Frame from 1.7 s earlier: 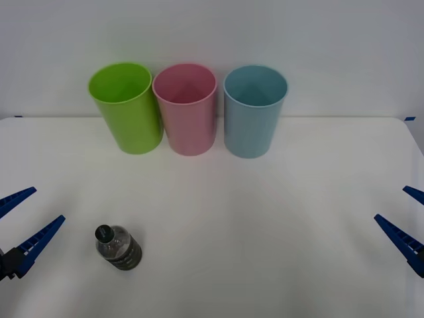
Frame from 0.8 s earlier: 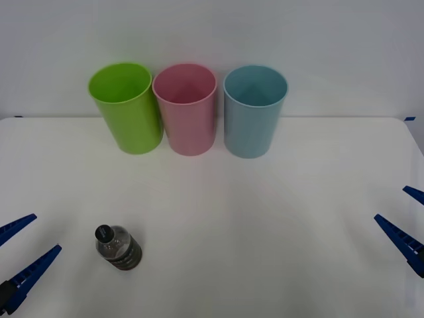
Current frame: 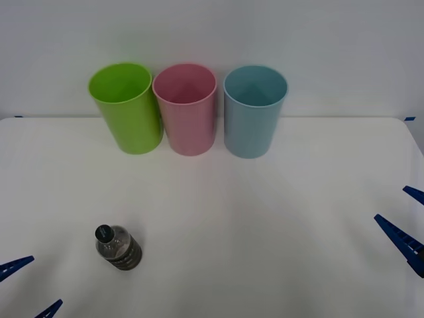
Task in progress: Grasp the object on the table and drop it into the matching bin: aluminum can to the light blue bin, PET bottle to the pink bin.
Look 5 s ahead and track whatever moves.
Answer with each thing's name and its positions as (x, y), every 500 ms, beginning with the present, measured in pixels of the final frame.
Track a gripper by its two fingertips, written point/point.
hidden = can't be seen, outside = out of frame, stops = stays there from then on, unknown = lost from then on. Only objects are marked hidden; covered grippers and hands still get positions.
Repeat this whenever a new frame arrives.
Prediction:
PET bottle with black cap: (119, 248) (119, 248) (119, 248) (119, 248) (119, 248) (119, 248) (117, 248) (113, 248) (79, 240) (40, 209) (61, 158)
robot's left gripper: (58, 300)/(31, 260) (71, 309)/(46, 271) (95, 288)/(70, 253) (118, 275)/(94, 241) (136, 263)/(112, 230) (141, 258)/(117, 226) (136, 252)/(120, 232) (128, 246)/(123, 239) (91, 234)/(85, 229) (62, 203)/(55, 199) (76, 154)/(69, 150)

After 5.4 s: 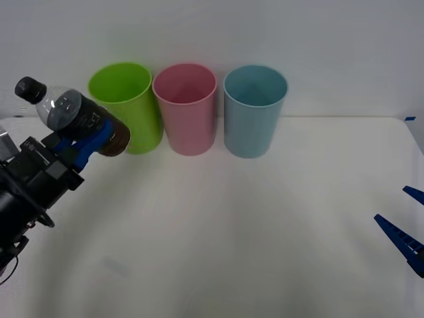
PET bottle with black cap: (78, 118) (117, 76) (144, 49) (158, 35) (169, 28) (176, 76) (183, 110) (187, 117) (189, 119) (193, 118) (193, 118)
robot's left gripper: (103, 115)/(96, 111) (140, 76)/(133, 73) (161, 51)/(154, 48) (176, 36)/(169, 33) (182, 31)/(175, 29) (196, 37)/(168, 26) (195, 46)/(165, 35) (172, 72)/(141, 59) (135, 116)/(107, 98) (97, 167)/(69, 141) (75, 206)/(50, 175)

